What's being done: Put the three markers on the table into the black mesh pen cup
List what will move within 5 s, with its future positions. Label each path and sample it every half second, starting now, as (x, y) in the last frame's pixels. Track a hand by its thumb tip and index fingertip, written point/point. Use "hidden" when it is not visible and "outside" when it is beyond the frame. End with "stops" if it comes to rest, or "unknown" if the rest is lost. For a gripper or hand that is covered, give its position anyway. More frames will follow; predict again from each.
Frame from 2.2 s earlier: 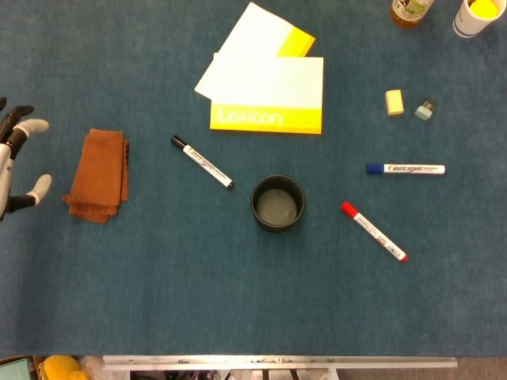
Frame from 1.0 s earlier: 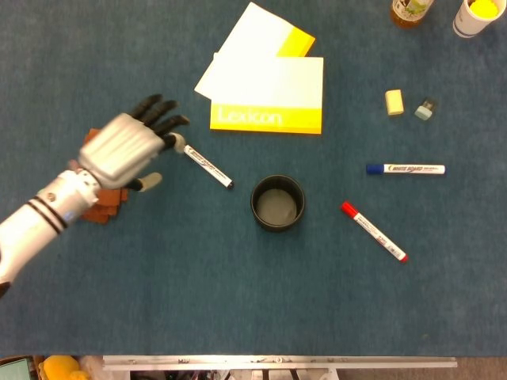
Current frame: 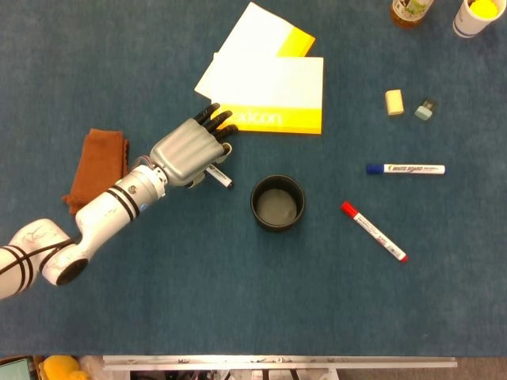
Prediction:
black-capped whiteboard marker: (202, 161) (202, 161) (200, 164) (201, 168) (203, 167) (227, 184) (258, 195) (281, 194) (281, 193) (284, 199) (284, 199)
left robot hand: (202, 176)/(219, 161) (205, 179)/(220, 165) (210, 182)/(222, 169) (212, 186)/(222, 174) (214, 181)/(221, 170) (238, 195)/(243, 182) (268, 203)/(272, 189) (291, 199)/(294, 184) (278, 184)/(287, 152) (237, 170)/(258, 115) (185, 166)/(208, 120)

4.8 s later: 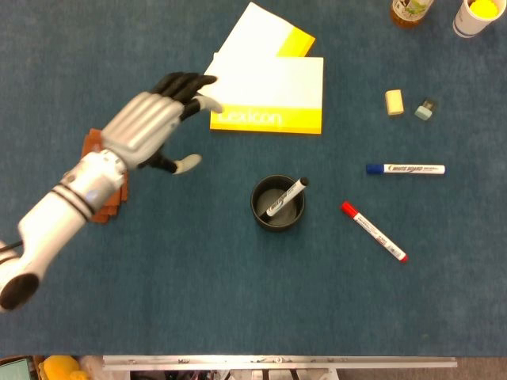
blue-capped whiteboard marker: (406, 169) (406, 169) (406, 169) (406, 169) (405, 169) (401, 169) (381, 163) (333, 165) (277, 189) (271, 200) (269, 210)
left robot hand: (199, 158)/(220, 110) (165, 178)/(190, 134) (152, 191)/(178, 150) (150, 198)/(178, 159) (148, 202)/(176, 164) (146, 203)/(174, 165) (146, 201)/(173, 164) (148, 203)/(175, 165) (145, 203)/(172, 165) (140, 204)/(166, 168) (140, 205)/(166, 168)
right robot hand: outside (463, 187)/(453, 167) (436, 181)/(427, 161) (405, 176)/(396, 159) (388, 178)/(381, 163) (382, 178)/(376, 165) (365, 173)/(362, 161) (323, 173)/(322, 159) (270, 197)/(267, 180) (263, 206)/(257, 189) (281, 203)/(263, 174)

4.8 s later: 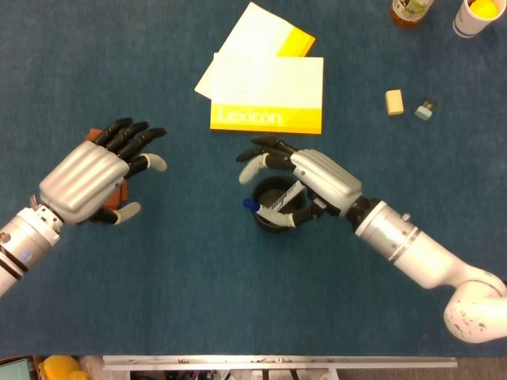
blue-capped whiteboard marker: (269, 213) (269, 206) stops
red-capped whiteboard marker: hidden (374, 231) (374, 231) (374, 231) (374, 231) (374, 231) (379, 229) (387, 226) (386, 227) (384, 227) (398, 223)
right robot hand: (259, 210)/(242, 181) (313, 194)/(293, 164) (375, 197)/(355, 172) (401, 219)/(378, 204) (392, 229)/(367, 218) (378, 228)/(355, 217) (380, 226)/(360, 213) (392, 223)/(371, 209) (386, 223)/(364, 213) (384, 220)/(363, 213) (398, 212)/(378, 201)

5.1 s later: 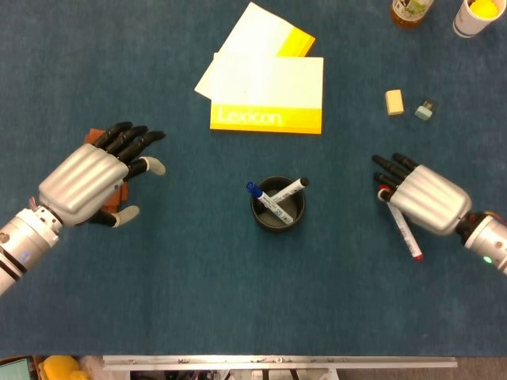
red-capped whiteboard marker: (401, 222) (413, 217) (413, 217) (412, 216) (413, 214) (419, 211) (420, 208) (400, 199) (347, 203) (303, 214) (281, 219)
right robot hand: (402, 210)/(382, 199) (413, 222)/(386, 213) (439, 237)/(414, 222) (428, 234)/(405, 226) (422, 231)/(400, 228) (421, 228)/(401, 225) (419, 225)/(401, 219) (404, 222)/(388, 208) (352, 225)/(344, 211) (309, 234)/(304, 217) (290, 235)/(272, 207)

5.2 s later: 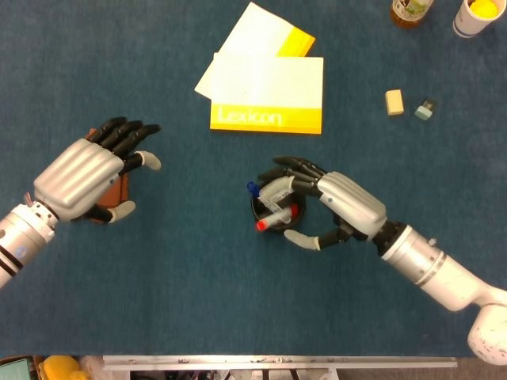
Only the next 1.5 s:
left robot hand: (133, 204)/(158, 168) (115, 193)/(135, 154) (65, 184)/(72, 139) (27, 187)/(25, 140)
right robot hand: (287, 233)/(261, 198) (360, 195)/(336, 136) (441, 160)/(418, 113) outside

